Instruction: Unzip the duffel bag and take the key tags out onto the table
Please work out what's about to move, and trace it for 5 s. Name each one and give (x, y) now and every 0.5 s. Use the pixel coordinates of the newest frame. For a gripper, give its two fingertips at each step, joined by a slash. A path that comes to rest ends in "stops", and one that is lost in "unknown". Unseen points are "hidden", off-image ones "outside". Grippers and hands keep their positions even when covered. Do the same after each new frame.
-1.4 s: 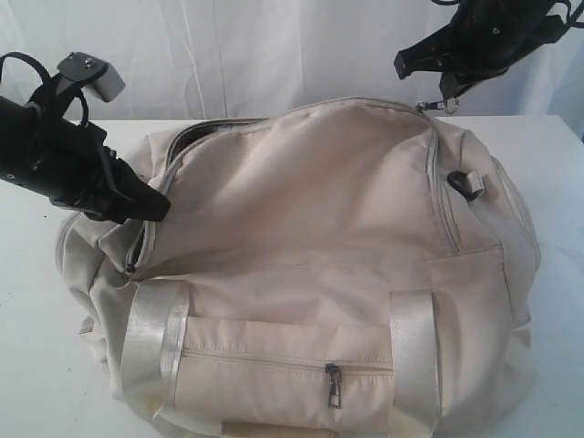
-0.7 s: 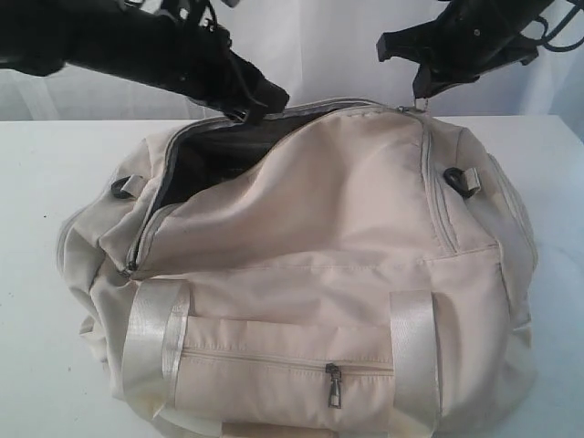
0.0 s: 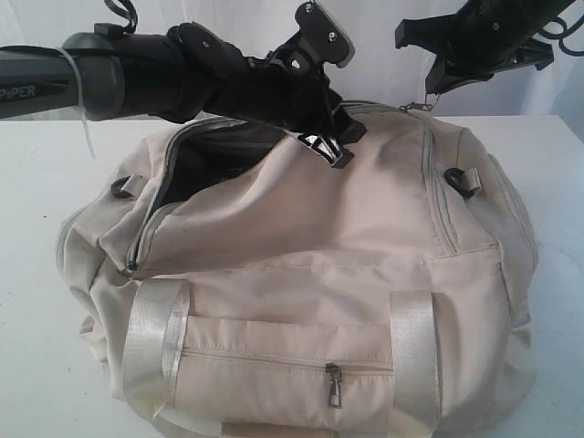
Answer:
robot's left gripper: (336, 104)/(367, 132) (341, 121)/(351, 132) (341, 125)/(345, 128) (336, 122)/(339, 125) (336, 117)/(340, 120) (332, 116)/(335, 120) (334, 123)/(338, 126) (336, 129)/(339, 133) (338, 125)/(342, 129) (344, 83)/(369, 119) (370, 112)/(375, 119)
robot's right gripper: (427, 90)/(429, 90) (427, 90)/(428, 90) (429, 98)/(430, 98) (444, 104)/(446, 104) (460, 116)/(461, 116) (448, 126)/(450, 126) (455, 135)/(456, 135) (420, 157)/(422, 158) (428, 173)/(429, 173) (427, 167)/(428, 167) (423, 162)/(425, 163)

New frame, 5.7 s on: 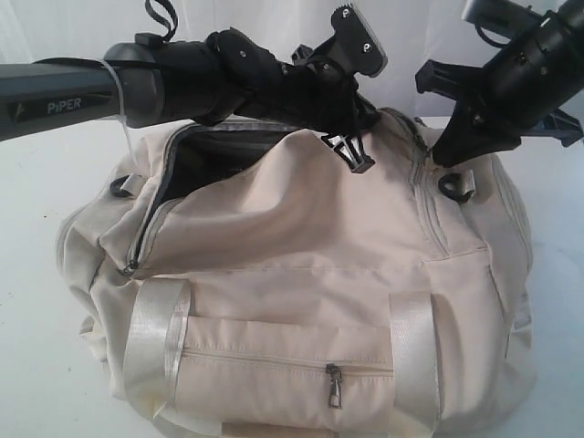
robot's left gripper: (370, 111)/(376, 117) (365, 105)/(371, 112) (374, 112)/(379, 119) (369, 121)/(374, 128) (369, 122)/(374, 129) (368, 123)/(373, 130) (359, 116)/(364, 122) (347, 117)/(353, 123) (347, 118)/(353, 123) (347, 127)/(354, 136) (289, 135)/(307, 167)
robot's right gripper: (432, 165)/(434, 165) (446, 174)/(446, 174) (416, 141)/(434, 148) (391, 147)/(417, 161) (395, 151)/(402, 155) (401, 156)/(402, 157) (405, 177)/(406, 177) (420, 206)/(422, 207) (456, 290)/(458, 291) (475, 339)/(488, 341) (464, 222)/(518, 225)

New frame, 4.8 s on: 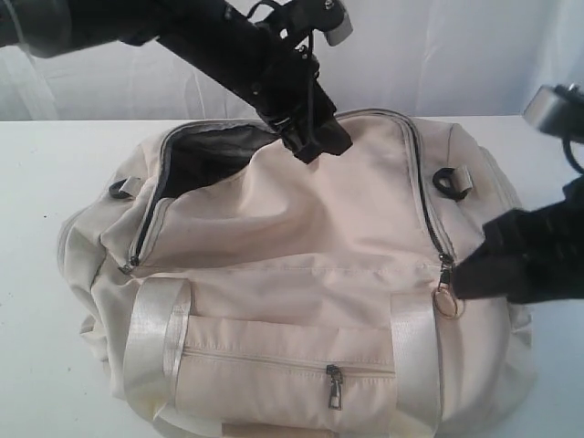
robot's left gripper: (328, 114)/(351, 147) (276, 148)/(296, 179) (286, 166)/(298, 182) (244, 128)/(250, 135) (247, 153)/(250, 155) (299, 245)/(302, 248) outside outside (199, 331)/(202, 336) (178, 419)/(180, 424) (324, 337)/(327, 341)
robot's right gripper: (452, 291)/(503, 297) (475, 220)/(530, 221) (477, 220)/(532, 221) (477, 220)/(532, 221) (477, 225)/(532, 227) (523, 208)/outside (544, 172)/outside (532, 165)/outside (516, 139)/(574, 166) (393, 261)/(417, 273) (425, 376)/(440, 381)

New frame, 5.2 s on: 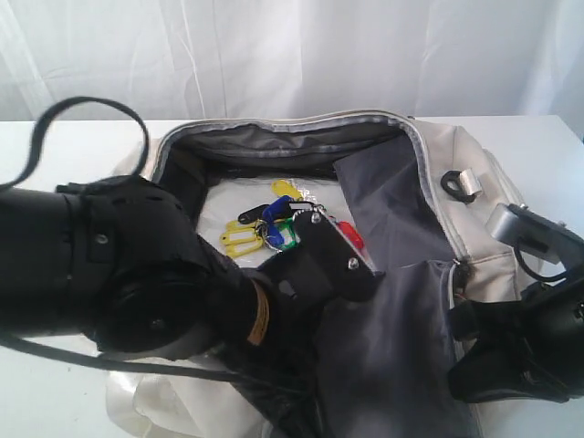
ring of colourful key tags: (292, 226) (292, 226) (292, 226) (292, 226) (292, 228) (286, 228) (272, 177) (197, 82) (59, 145) (14, 284) (31, 365)
robot's left gripper: (309, 369)/(312, 373) (129, 433)/(131, 436) (194, 411)/(197, 416) (277, 175)/(280, 177) (305, 221)/(348, 249) (310, 228)/(326, 238) (294, 131)/(310, 141) (194, 27)/(212, 41) (16, 62)/(36, 75) outside (56, 360)/(71, 369)
robot's right gripper: (449, 396)/(456, 398) (452, 398)/(459, 400) (455, 377)/(461, 378) (547, 251)/(554, 251) outside stops

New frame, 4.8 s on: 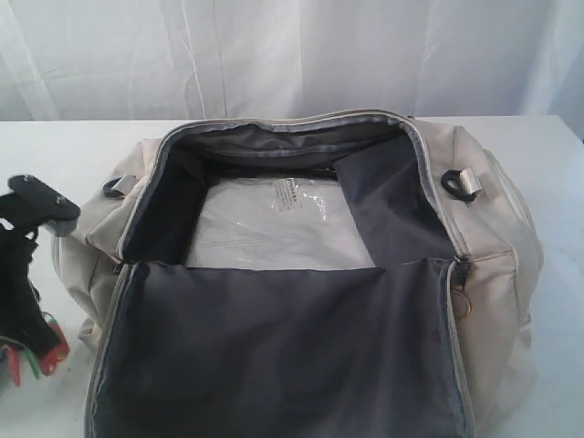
beige duffel bag: (299, 276) (303, 276) (311, 276) stops
ring of colourful key tags: (26, 354) (37, 379) (58, 374) (53, 373) stops
robot's left gripper: (9, 325)/(25, 336) (92, 357)/(105, 366) (120, 297)/(142, 309) (120, 288)/(152, 306) outside outside outside outside outside stops

